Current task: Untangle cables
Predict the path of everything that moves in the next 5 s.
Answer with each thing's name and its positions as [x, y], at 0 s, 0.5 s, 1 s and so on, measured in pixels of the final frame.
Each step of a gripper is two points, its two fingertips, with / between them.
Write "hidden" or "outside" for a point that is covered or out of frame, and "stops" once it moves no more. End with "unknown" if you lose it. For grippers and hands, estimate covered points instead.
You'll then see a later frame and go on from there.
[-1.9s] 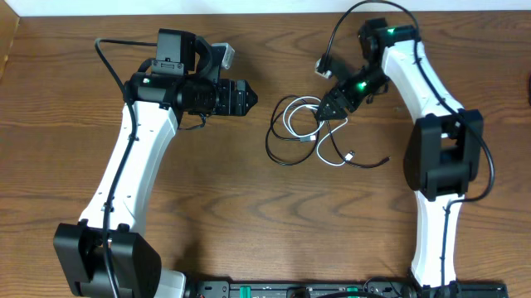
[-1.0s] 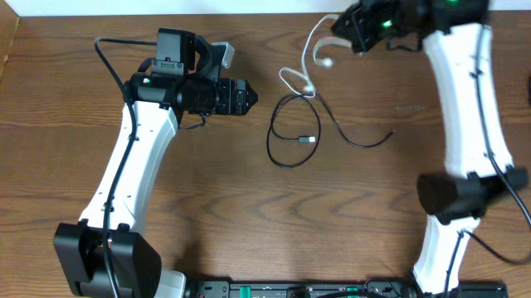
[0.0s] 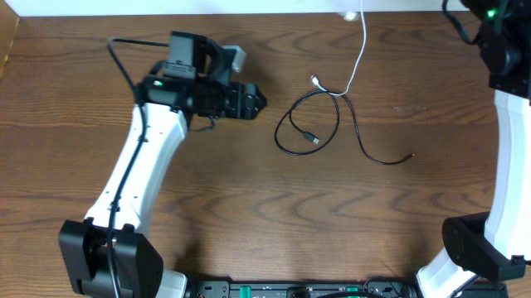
white cable: [348, 50] [373, 51] [397, 52] [451, 70] [430, 59] [479, 45] [479, 42] [478, 39] stops
black cable: [328, 127] [330, 128] [332, 128] [356, 153] stops
robot's left gripper: [241, 99]/[269, 104] [280, 104]/[307, 113] [278, 112]/[305, 115] [272, 110]/[300, 112] [279, 112]/[306, 115] [253, 81]/[284, 84] [250, 83]/[281, 85] [250, 84]/[281, 87] [248, 91]/[279, 93] [203, 91]/[237, 86] [183, 97]/[216, 87]
robot's right gripper: outside outside outside outside outside outside outside [510, 2]/outside outside [419, 32]/[456, 46] [349, 81]/[380, 84]

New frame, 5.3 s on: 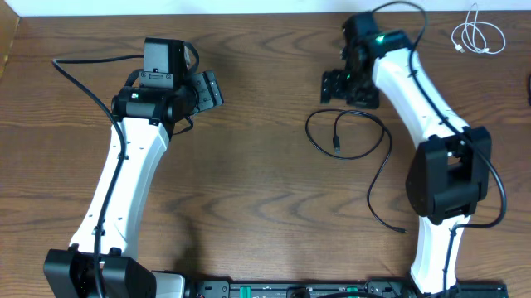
black cable: [356, 154] [355, 154] [354, 153] [349, 154] [345, 154] [346, 148] [376, 114] [485, 104] [502, 190] [509, 231] [509, 232]
robot's right gripper: [322, 102]/[354, 108] [315, 117]/[344, 126] [300, 118]/[329, 126] [300, 126]/[312, 128] [306, 131]/[306, 131] [326, 105]/[326, 105] [424, 36]/[424, 36] outside outside outside outside

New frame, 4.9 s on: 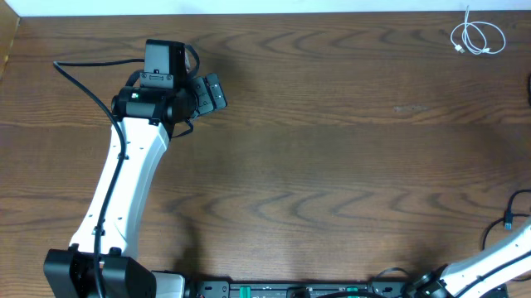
robot's right gripper: outside outside outside outside outside [446, 54]/[513, 47] [406, 140]/[460, 134] [397, 162]/[445, 159] [392, 168]/[438, 165] stops

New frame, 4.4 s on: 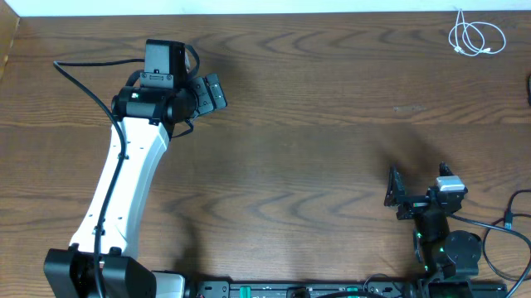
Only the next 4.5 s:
robot's left gripper: [180, 104]/[219, 92] [177, 105]/[216, 92] [139, 96]/[186, 86] [145, 159]/[187, 152] [152, 171]/[194, 168] stops

